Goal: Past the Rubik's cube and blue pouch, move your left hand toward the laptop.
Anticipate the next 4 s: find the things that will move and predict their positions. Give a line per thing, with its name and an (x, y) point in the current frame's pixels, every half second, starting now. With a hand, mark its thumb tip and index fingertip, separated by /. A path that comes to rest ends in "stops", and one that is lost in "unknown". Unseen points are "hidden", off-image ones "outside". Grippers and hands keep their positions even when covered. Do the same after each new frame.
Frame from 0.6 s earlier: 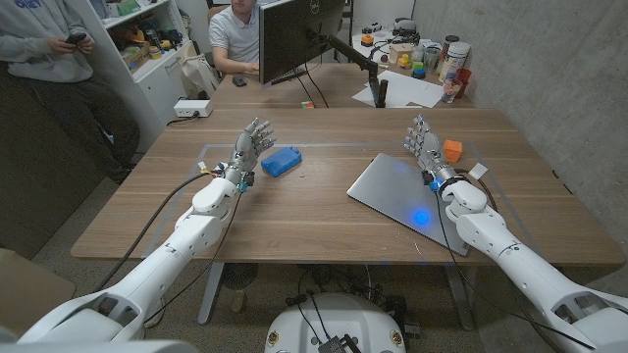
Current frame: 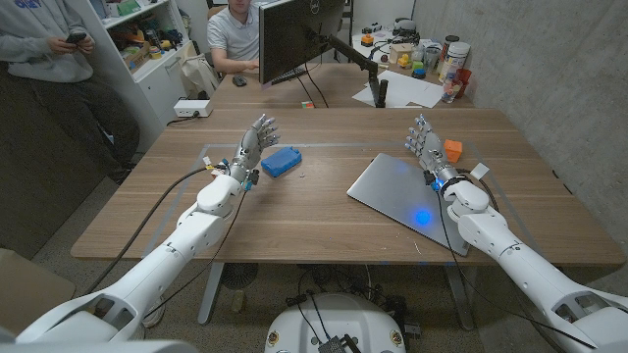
left robot hand: (279, 137)/(274, 120) (305, 129)/(302, 115) (332, 121)/(330, 111) (359, 128)/(357, 117) (382, 144)/(377, 131) (397, 159)/(390, 146) (410, 173)/(403, 159) (422, 184)/(416, 170) (428, 193)/(424, 177)

